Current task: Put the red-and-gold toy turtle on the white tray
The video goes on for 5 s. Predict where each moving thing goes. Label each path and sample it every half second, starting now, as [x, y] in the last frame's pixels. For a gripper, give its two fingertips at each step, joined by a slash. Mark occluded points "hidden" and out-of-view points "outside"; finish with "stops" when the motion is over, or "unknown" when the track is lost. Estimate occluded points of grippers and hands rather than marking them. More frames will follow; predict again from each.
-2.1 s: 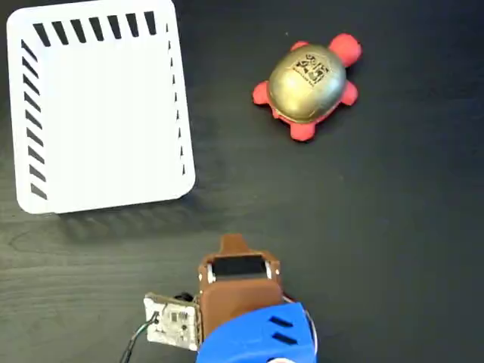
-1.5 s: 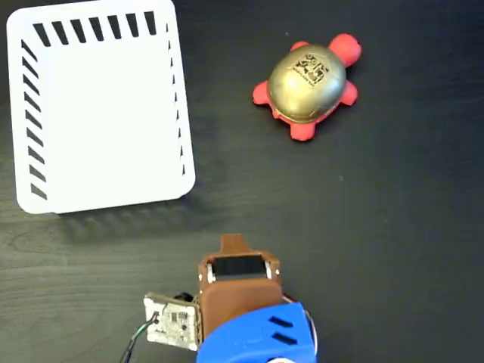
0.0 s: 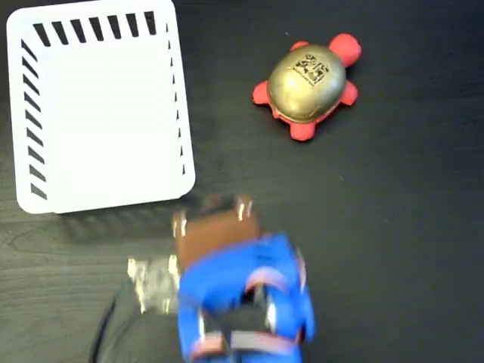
brown robot gripper: [213, 199]/[216, 212] [257, 92]/[263, 106] [276, 49]/[289, 71] [274, 44]/[298, 84] [273, 36]/[308, 95] [278, 23]/[321, 98] [285, 30]/[332, 102] [288, 31]/[333, 104] [285, 36]/[328, 108] [283, 49]/[324, 113] [286, 54]/[323, 111]

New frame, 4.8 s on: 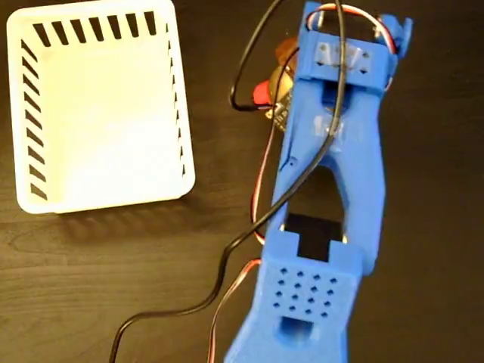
red-and-gold toy turtle: [309, 85] [311, 83] [313, 82] hidden hidden [108, 82] [108, 87] [106, 89] [104, 91] [102, 93] [100, 97]
brown robot gripper: [284, 54]/[322, 112] [288, 55]/[324, 111] [283, 53]/[315, 108] [216, 35]/[239, 94] [145, 30]/[163, 93] [90, 50]/[110, 116] [90, 56]/[110, 121] [87, 57]/[109, 123] [85, 58]/[108, 125] [93, 55]/[114, 117] [113, 45]/[129, 98]

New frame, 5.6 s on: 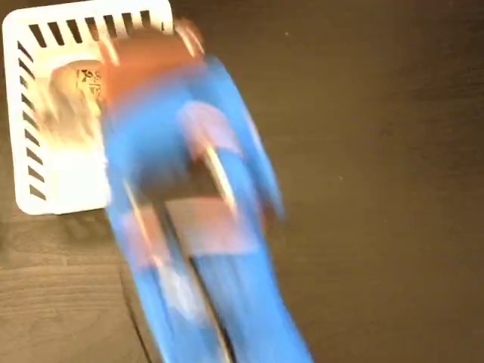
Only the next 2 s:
brown robot gripper: [138, 34]/[147, 76] [197, 157]/[201, 172] [204, 214]/[207, 227] [211, 243]/[213, 255] [211, 243]/[213, 254]

